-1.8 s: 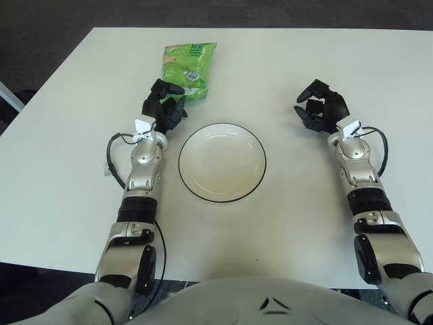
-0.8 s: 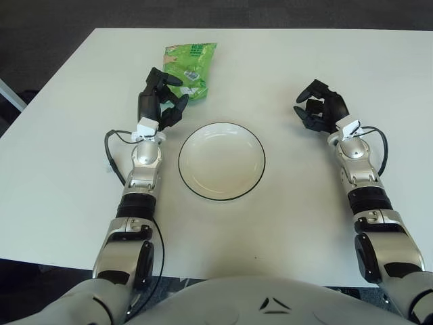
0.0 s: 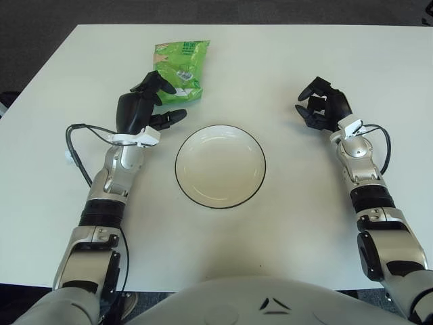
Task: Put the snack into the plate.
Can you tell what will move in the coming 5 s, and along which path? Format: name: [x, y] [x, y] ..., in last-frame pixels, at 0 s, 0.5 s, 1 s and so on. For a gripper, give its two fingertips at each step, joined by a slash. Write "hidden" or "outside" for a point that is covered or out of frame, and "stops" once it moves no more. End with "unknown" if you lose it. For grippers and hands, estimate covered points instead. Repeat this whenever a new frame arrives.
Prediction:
green snack bag: [179, 72] [179, 72] [179, 72] [179, 72] [179, 72] [178, 68] [178, 66] [178, 66] [182, 65] [186, 63] [189, 62]
left gripper: [185, 112]/[176, 93] [185, 104]/[175, 81] [185, 107]/[178, 72] [185, 110]/[181, 63] [185, 112]/[183, 58] [182, 106]/[182, 53] [184, 102]/[183, 54] [186, 100]/[179, 67] [183, 98]/[178, 69] [179, 96]/[177, 67] [175, 94]/[177, 65]

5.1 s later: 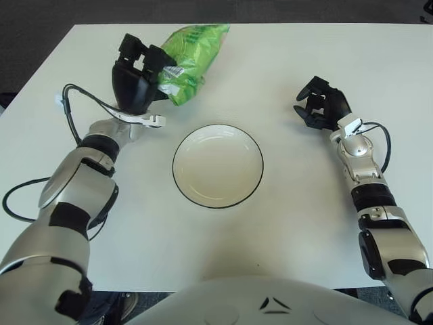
green snack bag: [190, 62] [188, 56] [196, 68] [213, 107] [216, 131] [221, 139] [231, 149] [230, 145] [231, 145] [231, 149] [231, 153]
left gripper: [174, 93]/[177, 64] [160, 88]/[167, 60] [155, 97]/[170, 72] [161, 124]/[186, 106] [164, 137]/[191, 123] [169, 149]/[204, 129] [180, 167]/[226, 129] [181, 162]/[228, 108] [172, 154]/[217, 87] [150, 158]/[188, 67] [128, 163]/[160, 48]

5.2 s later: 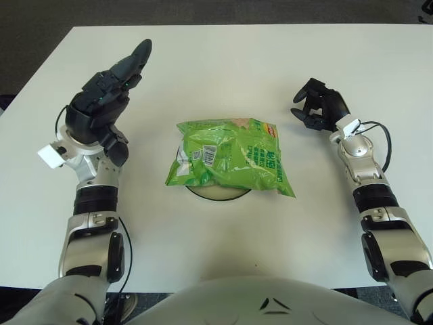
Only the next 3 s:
left gripper: [120, 165]/[148, 40] [116, 118]/[153, 51] [156, 102]/[168, 54] [166, 94]/[174, 72] [172, 88]/[178, 83] stops
right gripper: [291, 109]/[294, 102] [292, 108]/[294, 101] [291, 106]/[293, 99] [300, 99]/[303, 94] [307, 95]/[309, 90] stops

